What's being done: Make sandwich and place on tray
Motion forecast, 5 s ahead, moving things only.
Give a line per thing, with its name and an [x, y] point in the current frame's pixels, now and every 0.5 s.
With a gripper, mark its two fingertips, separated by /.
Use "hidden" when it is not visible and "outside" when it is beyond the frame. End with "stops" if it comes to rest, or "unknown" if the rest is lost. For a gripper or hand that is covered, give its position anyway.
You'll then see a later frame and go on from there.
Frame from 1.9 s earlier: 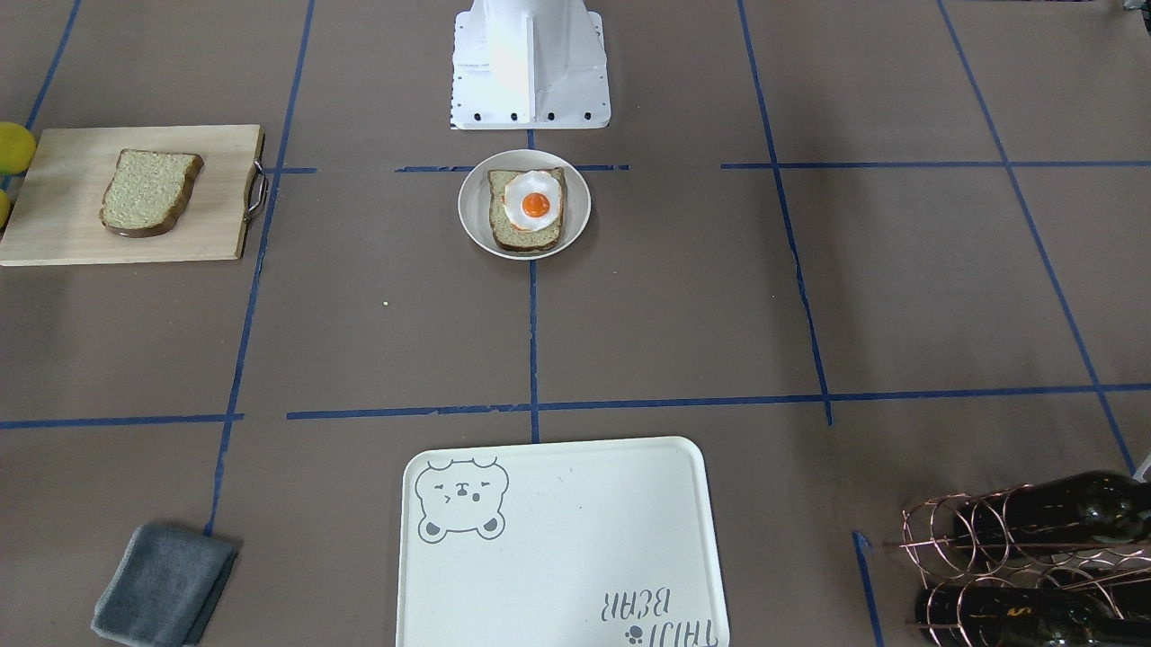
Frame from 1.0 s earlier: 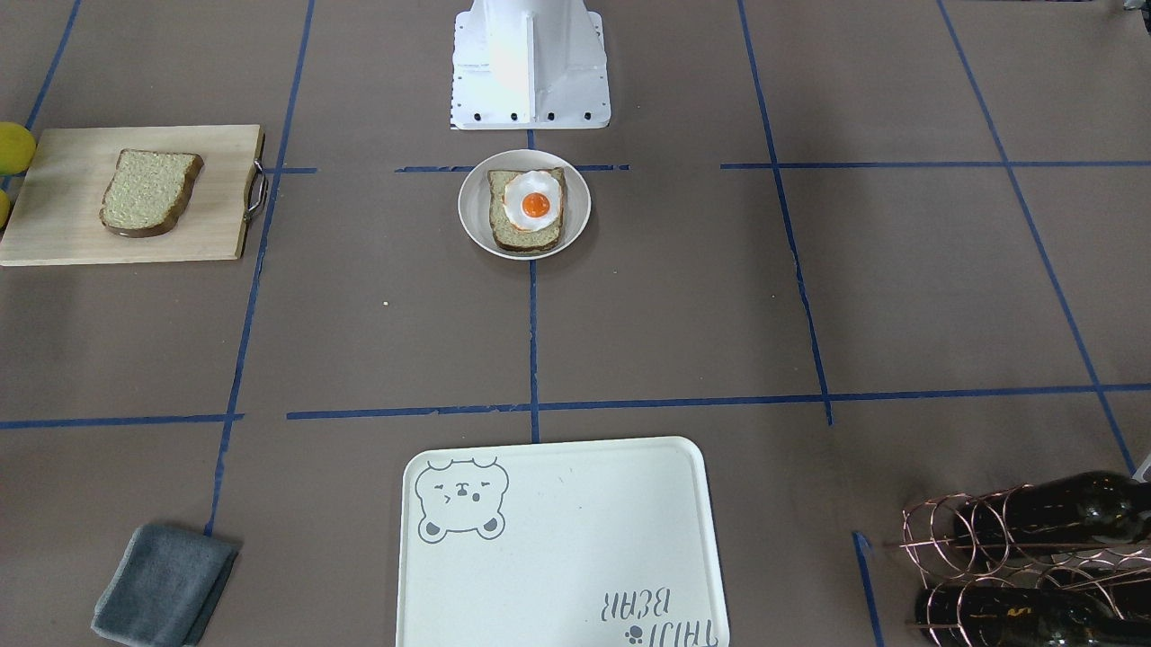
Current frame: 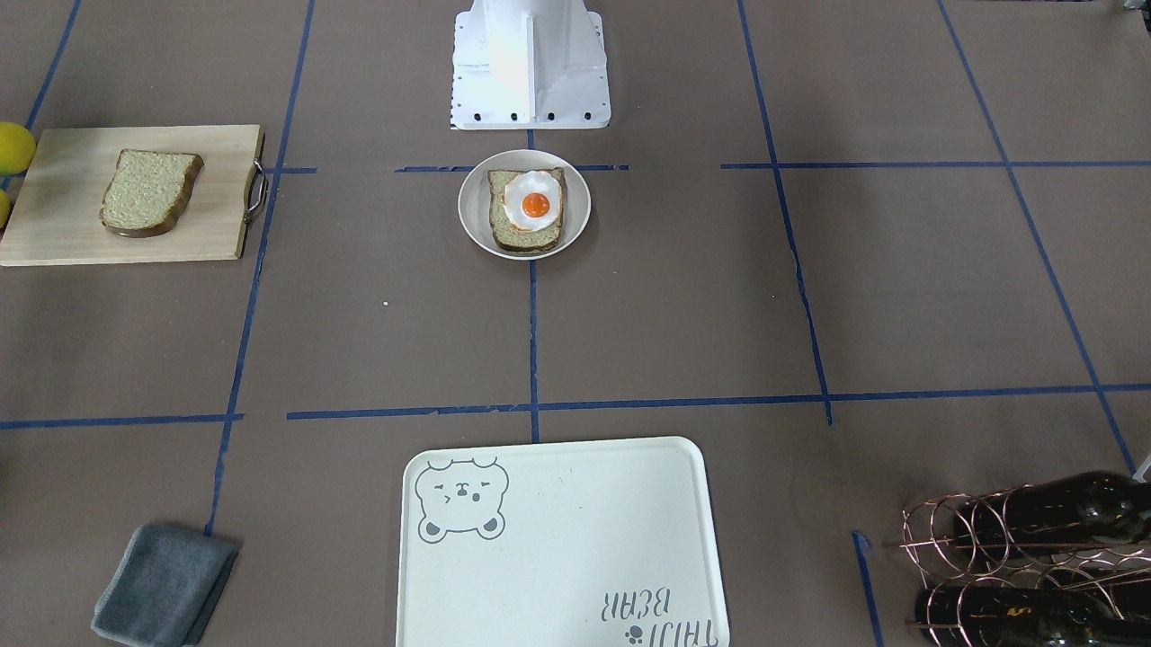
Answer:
plain bread slice: [151, 192] [151, 192] [151, 192] [151, 192] [151, 192] [151, 192] [151, 192] [155, 192] [181, 189] [249, 184] [362, 182]
robot's right gripper: outside [78, 198]/[16, 211] [113, 197]/[67, 208] [131, 200]/[95, 209] [136, 197]/[106, 204] [133, 195]/[106, 201] [134, 197]/[110, 202] [126, 200]/[122, 201] [142, 193]/[138, 194] [210, 181]/[208, 182] [336, 187]/[334, 188]

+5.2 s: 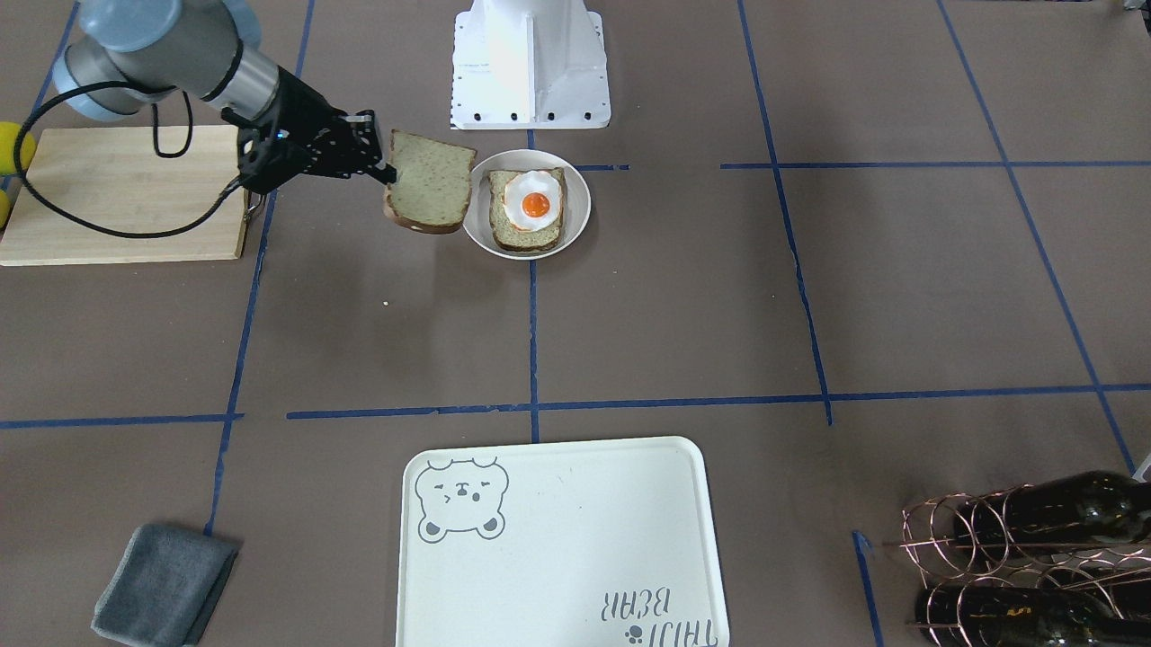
plain bread slice: [430, 182] [469, 187] [508, 192] [526, 195] stops
robot's left gripper: outside outside outside outside outside outside outside [1060, 251]/[995, 216] [854, 210]/[799, 181] [693, 191]/[645, 171] [617, 206]/[590, 199]
robot's right gripper: [403, 185]/[401, 186] [484, 188]/[482, 189] [499, 195]/[497, 196] [502, 200]/[488, 206] [504, 201]/[456, 219] [430, 254]/[372, 271] [228, 313]/[155, 339] [2, 297]/outside outside outside outside

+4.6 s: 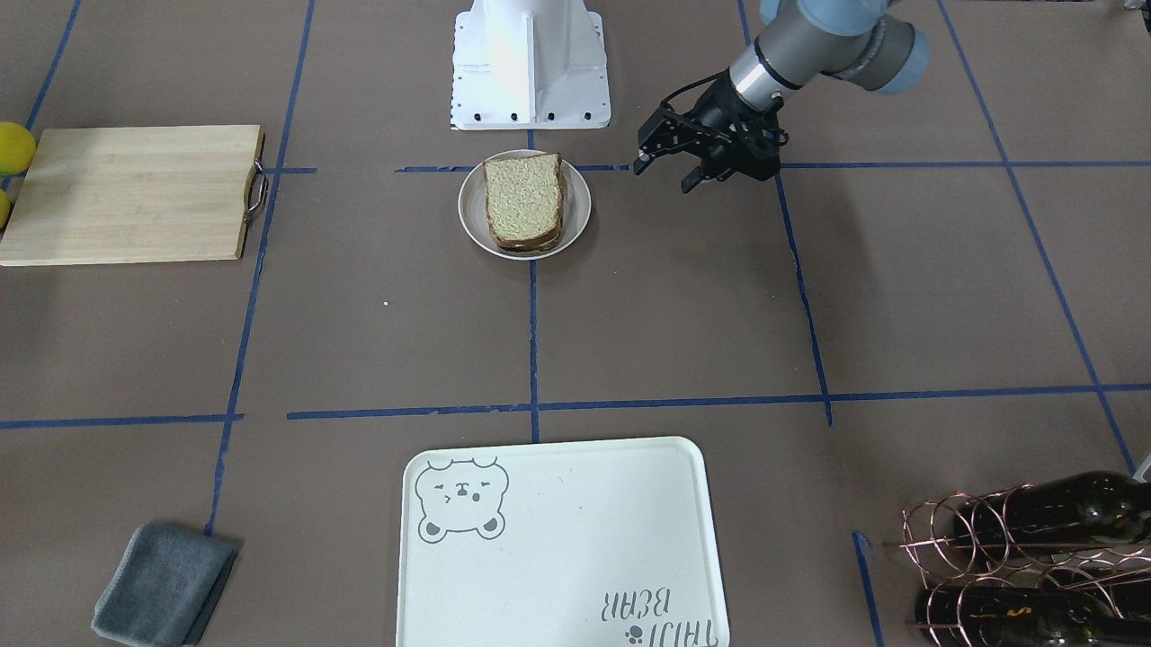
plain bread slice: [525, 198] [525, 198] [524, 197] [522, 197] [520, 198] [525, 214] [529, 317] [533, 421] [537, 468] [540, 505] [543, 541]
white round plate: [525, 205] [525, 205] [524, 204] [522, 203] [520, 203] [525, 219] [533, 320] [540, 421] [544, 466] [548, 499] [551, 532]
bread slice with fried egg: [527, 208] [527, 208] [526, 208] [525, 206] [524, 207] [529, 225] [535, 326] [540, 427] [543, 472] [546, 507] [548, 541]
robot's left gripper: [681, 191]/[634, 173] [614, 207]/[589, 201] [599, 213]/[579, 209] [589, 207]/[576, 204] [581, 202]/[579, 201] [590, 217]/[588, 217] [606, 287]/[604, 286] [621, 406]/[619, 406] [626, 492]/[623, 492] [634, 520]/[630, 520] [662, 522]/[604, 517]

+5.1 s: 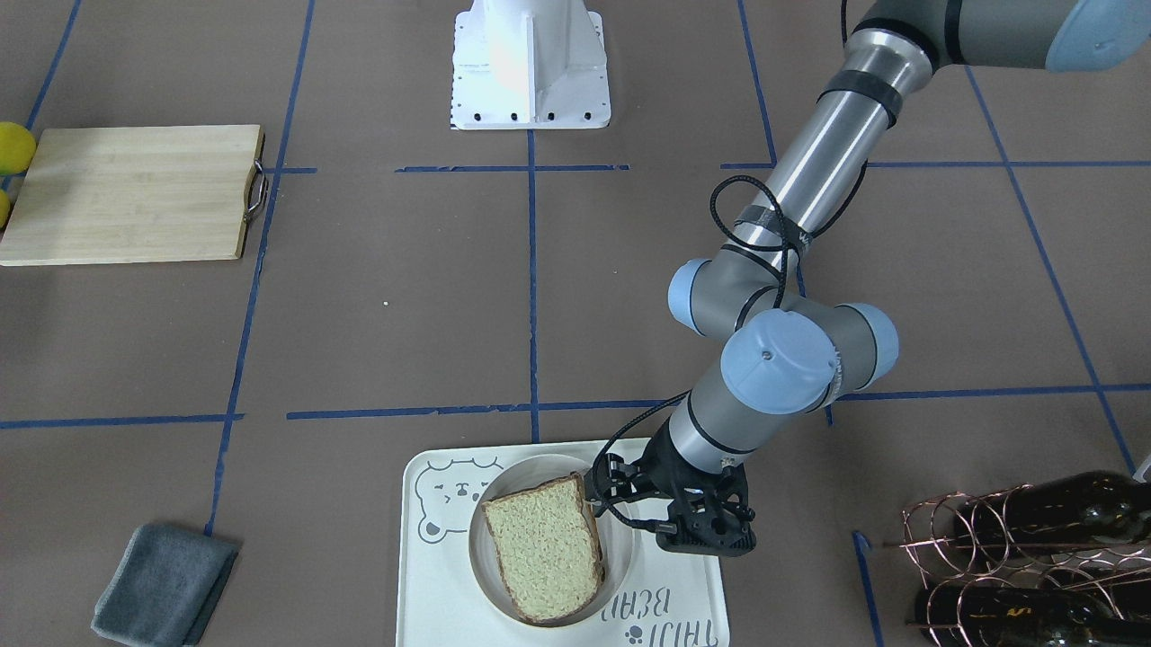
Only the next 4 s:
robot's left gripper: [669, 517]/[600, 509] [740, 418]/[672, 403] [921, 313]/[845, 292] [1149, 260]/[1070, 240] outside/[1138, 171] outside outside stops

